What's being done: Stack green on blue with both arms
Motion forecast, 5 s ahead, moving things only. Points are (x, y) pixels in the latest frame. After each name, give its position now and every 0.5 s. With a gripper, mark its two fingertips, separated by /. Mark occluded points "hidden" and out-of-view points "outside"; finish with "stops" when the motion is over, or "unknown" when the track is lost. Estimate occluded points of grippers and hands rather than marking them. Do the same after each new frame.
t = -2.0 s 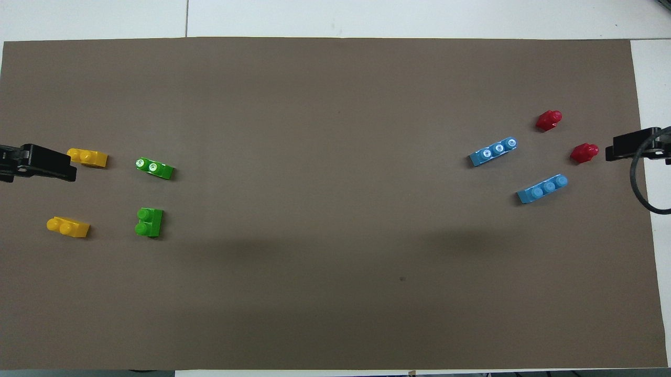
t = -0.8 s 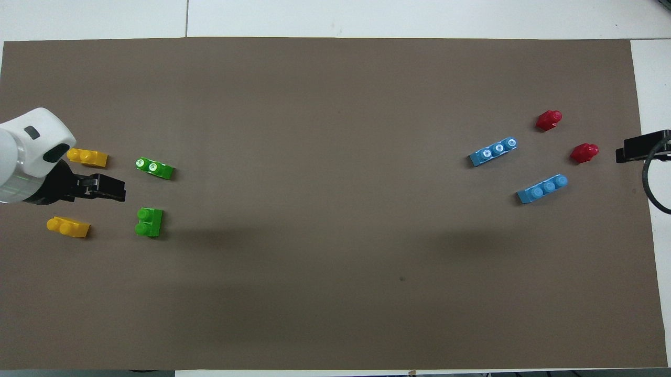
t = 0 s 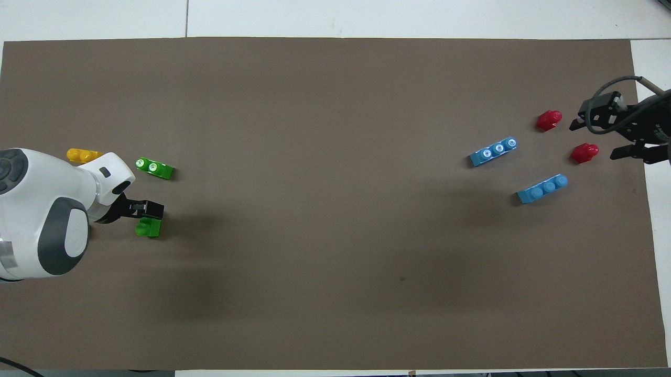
green two-stud brick: (149, 222) (149, 222) (164, 220) (219, 209) (240, 199) (245, 187) (251, 188) (259, 187) (266, 179) (268, 178) (274, 181)
long blue brick: (493, 152) (493, 152) (493, 152) (493, 152) (493, 152) (493, 152) (493, 152) (494, 153) (488, 147) (452, 139) (351, 146)
left gripper: (163, 216)/(163, 208) (163, 218)/(163, 209) (172, 218)/(175, 207) (215, 212)/(226, 198) (233, 205)/(241, 191) (242, 196)/(244, 179) (247, 198)/(249, 179) (257, 196)/(257, 177) (264, 190)/(261, 171) (267, 188)/(263, 169) (273, 191)/(269, 172)
right gripper: (570, 128)/(611, 157) (529, 101)/(554, 139) (502, 112)/(524, 148) (491, 135)/(514, 170) (497, 140)/(519, 174) (493, 137)/(513, 172) (495, 133)/(515, 166) (496, 140)/(512, 157) (490, 135)/(506, 151) (457, 128)/(467, 144) (361, 136)/(362, 155)

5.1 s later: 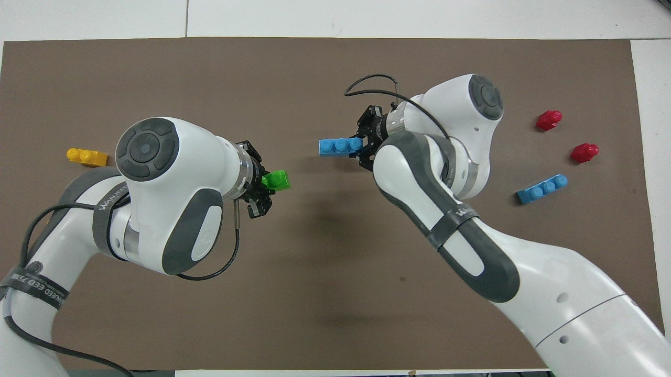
green two-stud brick: (275, 181) (282, 176) (295, 168) (317, 171) (328, 175) stops
long blue brick: (341, 147) (335, 175) (335, 182) stops
left gripper: (274, 192)/(269, 173) (280, 187)/(277, 168) (294, 179)/(291, 159) (317, 181)/(313, 161) (328, 185)/(325, 165) (329, 187)/(327, 167) (330, 189)/(328, 169) (330, 192)/(328, 168) (278, 193)/(280, 159) (192, 193)/(199, 145) (91, 211)/(124, 169)
right gripper: (351, 137)/(351, 156) (342, 165)/(345, 183) (343, 172)/(347, 189) (343, 172)/(347, 190) (343, 172)/(347, 190) (343, 172)/(347, 190) (344, 172)/(348, 190) (344, 172)/(348, 190) (362, 160)/(366, 186) (393, 140)/(397, 179) (490, 118)/(509, 159)

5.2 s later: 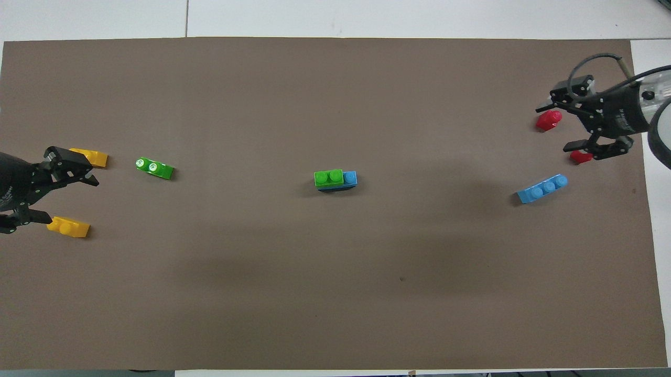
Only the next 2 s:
left gripper: (51, 220)/(97, 183) (60, 203)/(105, 177) (115, 181)/(112, 170) (120, 177)/(119, 165) (121, 174)/(121, 162)
right gripper: (536, 110)/(563, 150) (589, 140)/(590, 147) (585, 152)/(585, 160) stops

